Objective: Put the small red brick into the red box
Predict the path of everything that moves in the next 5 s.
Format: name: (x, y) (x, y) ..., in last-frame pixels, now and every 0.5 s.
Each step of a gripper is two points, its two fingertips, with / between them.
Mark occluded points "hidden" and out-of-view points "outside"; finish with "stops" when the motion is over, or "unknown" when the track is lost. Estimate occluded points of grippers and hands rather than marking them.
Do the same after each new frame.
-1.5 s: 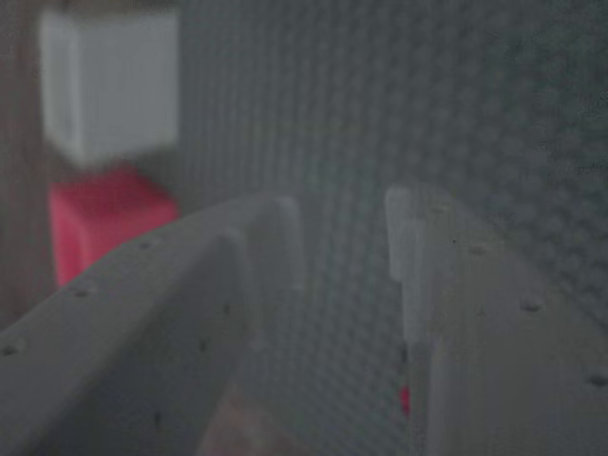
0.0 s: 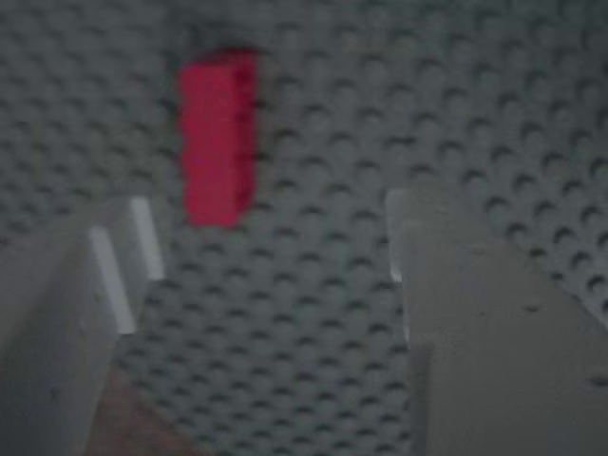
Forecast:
small red brick: (218, 139) (228, 175) (238, 210) (264, 195) (293, 190) (320, 202) (331, 206) stops
white robot gripper: (167, 222)/(391, 217) (158, 223)/(391, 217) (149, 223)/(391, 217) (147, 223)/(391, 217) (191, 222)/(392, 216) (263, 220)/(394, 215) (292, 219)/(394, 215) stops

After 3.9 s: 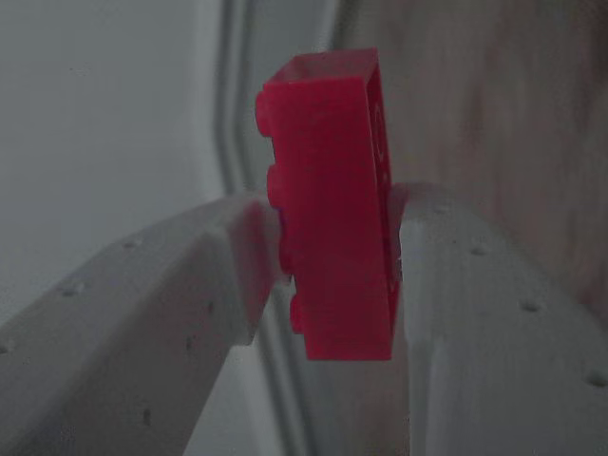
white robot gripper: (292, 219)/(394, 215) (292, 219)/(394, 215) (292, 219)/(394, 215) (291, 219)/(394, 215) (289, 219)/(394, 215) (267, 220)/(393, 215) (297, 221)/(391, 215) (355, 222)/(391, 216) stops

